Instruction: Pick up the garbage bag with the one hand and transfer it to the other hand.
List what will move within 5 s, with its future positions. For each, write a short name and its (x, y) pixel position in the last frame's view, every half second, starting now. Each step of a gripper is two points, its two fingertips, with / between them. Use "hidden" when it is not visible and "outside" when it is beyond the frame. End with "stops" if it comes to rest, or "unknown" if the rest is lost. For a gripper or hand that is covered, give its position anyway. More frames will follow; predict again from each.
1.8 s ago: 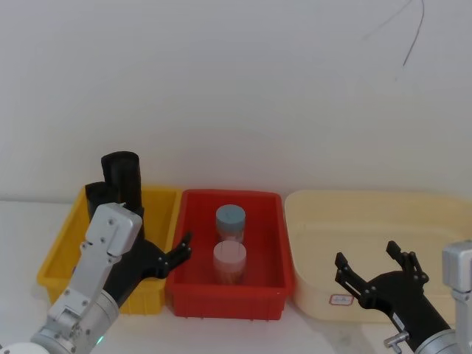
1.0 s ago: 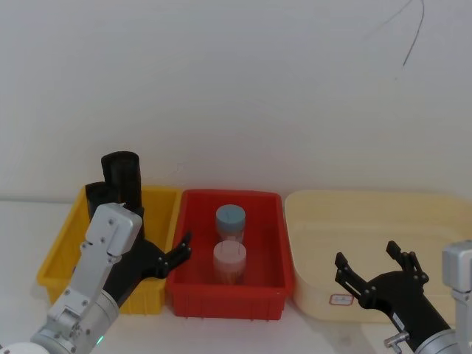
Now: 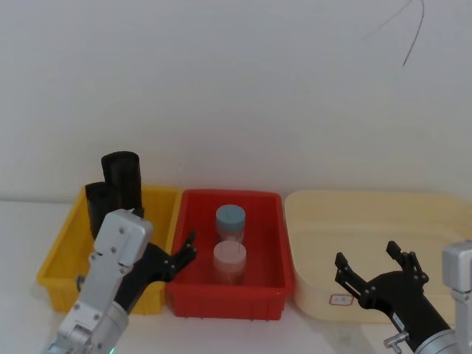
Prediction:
black garbage bag roll: (107, 231) (107, 231) (107, 231) (107, 231) (107, 231) (107, 231) (107, 231) (107, 231) (108, 228) (133, 204) (176, 180)
robot's left gripper: (145, 211)/(194, 236) (99, 213)/(153, 233) (65, 221)/(120, 235) (69, 226)/(122, 236) (74, 215)/(126, 224) (79, 208)/(130, 216) (86, 205)/(135, 213) (90, 199)/(129, 205) (98, 198)/(122, 202) (116, 172)/(141, 177) (168, 144)/(192, 154)

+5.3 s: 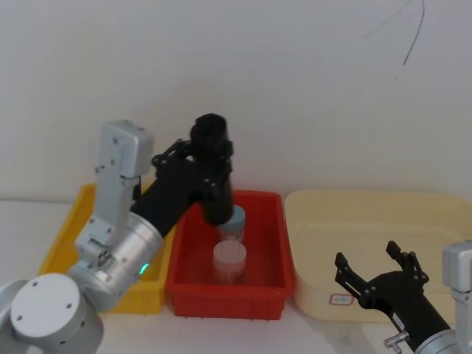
black garbage bag roll: (213, 169) (278, 168) (294, 170) (299, 173) (301, 175) (301, 175) (301, 175) (301, 175) (301, 175) (301, 175) (313, 171)
robot's left gripper: (206, 134)/(230, 145) (280, 129)/(304, 142) (297, 135)/(322, 148) (298, 137)/(322, 151) (299, 138)/(323, 152) (299, 138)/(323, 152) (299, 138)/(323, 152) (299, 138)/(323, 152) (299, 138)/(323, 152) (299, 138)/(323, 152) (291, 134)/(332, 157)
robot's right gripper: (339, 256)/(388, 244) (339, 256)/(388, 244) (339, 256)/(388, 244) (336, 252)/(385, 237) (318, 235)/(366, 213) (304, 223)/(351, 199) (288, 218)/(333, 192) (273, 214)/(318, 188) (271, 208)/(306, 188) (278, 203)/(303, 189) (287, 200)/(313, 187)

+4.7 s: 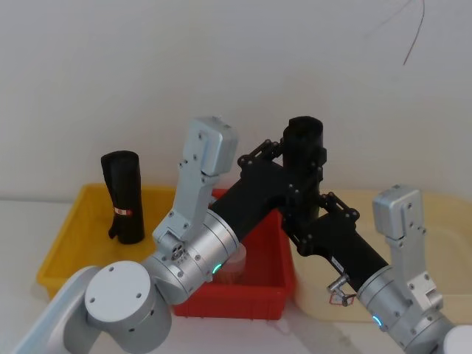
black garbage bag roll: (302, 174) (319, 169) (353, 206) (386, 243) (389, 246) (383, 252) stops
robot's left gripper: (297, 137)/(324, 153) (286, 132)/(335, 160) (286, 132)/(336, 160) (286, 132)/(336, 160) (286, 132)/(336, 160) (286, 132)/(336, 160) (272, 130)/(322, 158) (213, 126)/(266, 150) (135, 121)/(192, 141) (103, 120)/(161, 138) (93, 119)/(152, 138)
robot's right gripper: (281, 202)/(306, 189) (296, 197)/(322, 186) (338, 196)/(364, 189) (376, 209)/(407, 206) (371, 215)/(417, 211) (356, 189)/(405, 180) (327, 186)/(375, 174) (294, 204)/(340, 189) (273, 212)/(318, 195) (237, 234)/(278, 208) (216, 252)/(252, 223)

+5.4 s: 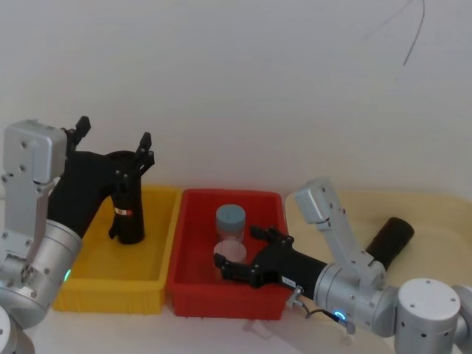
pink-lidded toothpick jar: (229, 263) (229, 263) (229, 263) (229, 263) (230, 261) (234, 245) (268, 200) (310, 201) (321, 215) (323, 230) (326, 245)
robot's right gripper: (215, 257)/(249, 229) (218, 262)/(251, 235) (217, 265)/(249, 238) (213, 267)/(245, 239) (216, 261)/(238, 243) (219, 242)/(241, 225) (252, 186)/(277, 171) (300, 186)/(326, 174) (321, 207)/(347, 198) (324, 211)/(361, 200) (323, 184)/(365, 172)

